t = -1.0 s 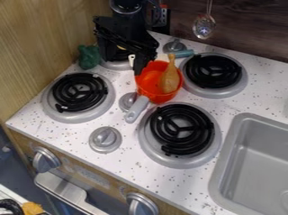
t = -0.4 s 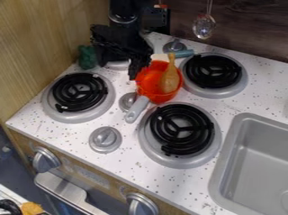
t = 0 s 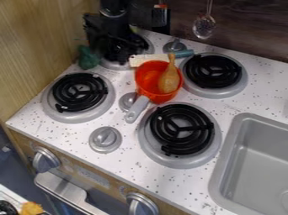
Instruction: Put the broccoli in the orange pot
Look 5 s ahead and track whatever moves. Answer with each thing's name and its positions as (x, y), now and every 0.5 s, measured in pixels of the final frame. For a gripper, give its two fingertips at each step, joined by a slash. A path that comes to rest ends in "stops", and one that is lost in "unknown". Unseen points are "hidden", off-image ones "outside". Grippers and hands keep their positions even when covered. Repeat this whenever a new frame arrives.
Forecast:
green toy broccoli: (89, 57) (89, 57) (89, 57) (89, 57) (88, 57) (88, 58) (89, 60) (94, 60) (104, 61) (123, 61) (148, 61)
black robot gripper: (94, 51)/(122, 63) (79, 41)/(106, 54) (72, 43)/(97, 54) (73, 49)/(97, 57) (76, 55)/(98, 61) (78, 57)/(97, 62) (80, 56)/(94, 59) (86, 55)/(100, 58) (96, 55)/(111, 57) (116, 54)/(131, 57) (141, 55)/(156, 57)

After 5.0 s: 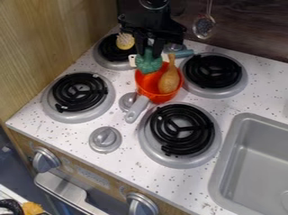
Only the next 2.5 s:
green toy broccoli: (148, 61) (150, 70) (151, 73) (151, 74) (155, 76) (155, 76)
toy chicken drumstick: (169, 77) (173, 79) (174, 78) stops
black robot gripper: (141, 55)/(156, 57) (143, 64)/(157, 67) (139, 66)/(162, 70) (135, 63)/(166, 68) (141, 51)/(173, 57) (142, 56)/(175, 62)

